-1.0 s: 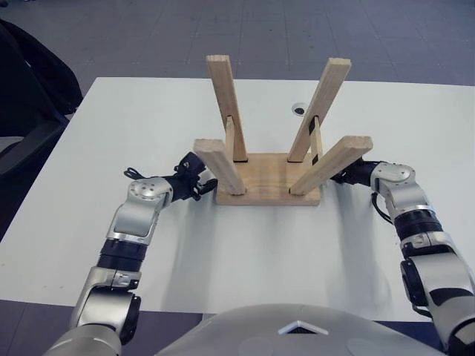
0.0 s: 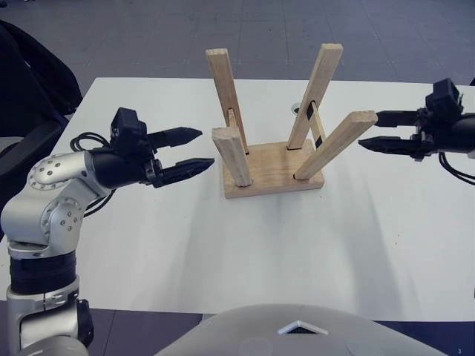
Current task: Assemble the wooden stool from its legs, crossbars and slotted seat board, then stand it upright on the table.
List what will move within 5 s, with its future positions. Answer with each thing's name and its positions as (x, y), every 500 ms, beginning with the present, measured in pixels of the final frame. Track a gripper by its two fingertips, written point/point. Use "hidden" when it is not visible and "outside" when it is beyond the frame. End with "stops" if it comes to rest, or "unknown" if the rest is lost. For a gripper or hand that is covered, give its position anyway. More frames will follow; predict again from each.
wooden stool: (280, 134) (279, 137) (278, 150) (274, 189) (269, 179) (264, 169) (264, 169) (266, 169) (270, 169) (268, 165) (250, 156)
left gripper: (202, 133)/(215, 160) (215, 138)/(226, 159) (218, 143)/(228, 158) (193, 143)/(204, 153) (195, 135)/(202, 133) (197, 128)/(200, 113) (183, 159)/(190, 159) (191, 189)/(202, 203) (232, 217)/(247, 242) (226, 210)/(230, 223) (202, 193)/(206, 206)
right gripper: (364, 118)/(358, 142) (348, 126)/(346, 145) (337, 134)/(339, 148) (341, 139)/(349, 147) (327, 125)/(331, 124) (312, 112)/(314, 102) (329, 132)/(328, 127) (339, 154)/(337, 157) (341, 180)/(338, 194) (342, 185)/(340, 199) (321, 171)/(320, 188)

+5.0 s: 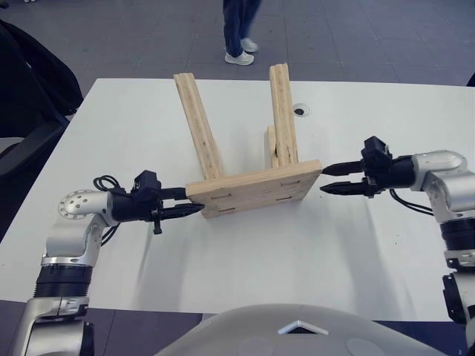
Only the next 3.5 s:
wooden stool: (250, 156) (251, 155) (260, 157) (249, 118) (243, 78) (244, 69) stops
left gripper: (202, 193)/(206, 206) (200, 190)/(205, 204) (194, 171)/(199, 186) (166, 117)/(165, 103) (168, 55)/(169, 40) (155, 54)/(159, 46) outside outside
right gripper: (321, 171)/(320, 188) (314, 173)/(309, 189) (327, 174)/(321, 190) (331, 116)/(329, 106) (307, 49)/(307, 34) (305, 28)/(304, 5) outside outside

